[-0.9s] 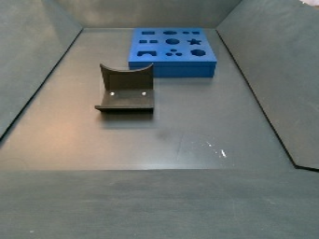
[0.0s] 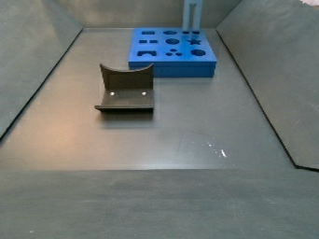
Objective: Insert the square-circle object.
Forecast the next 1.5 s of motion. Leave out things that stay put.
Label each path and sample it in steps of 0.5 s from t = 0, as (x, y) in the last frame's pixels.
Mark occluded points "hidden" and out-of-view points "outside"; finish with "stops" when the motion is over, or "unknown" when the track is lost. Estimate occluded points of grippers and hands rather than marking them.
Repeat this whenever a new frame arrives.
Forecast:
light blue square-circle peg: (192, 8) (194, 14) (195, 18) (195, 18)

